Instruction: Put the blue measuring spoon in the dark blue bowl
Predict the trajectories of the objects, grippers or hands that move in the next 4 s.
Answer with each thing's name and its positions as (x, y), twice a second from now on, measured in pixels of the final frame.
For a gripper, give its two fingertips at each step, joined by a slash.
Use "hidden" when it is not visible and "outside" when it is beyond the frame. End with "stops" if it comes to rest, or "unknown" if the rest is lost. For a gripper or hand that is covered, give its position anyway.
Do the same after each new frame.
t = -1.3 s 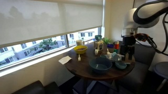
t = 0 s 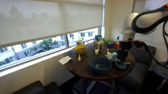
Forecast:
light blue measuring spoon: (122, 65) (122, 65) (121, 65) (123, 62) (116, 53) (109, 51) (105, 54) (104, 60) (103, 64)
gripper: (123, 62)/(119, 65) (122, 64)/(121, 67) (119, 67)/(119, 69) (120, 64)/(120, 65) (117, 55)/(116, 55) (106, 53)/(106, 53) (104, 58)/(103, 59) (103, 63)/(103, 64) (102, 65)/(102, 68)

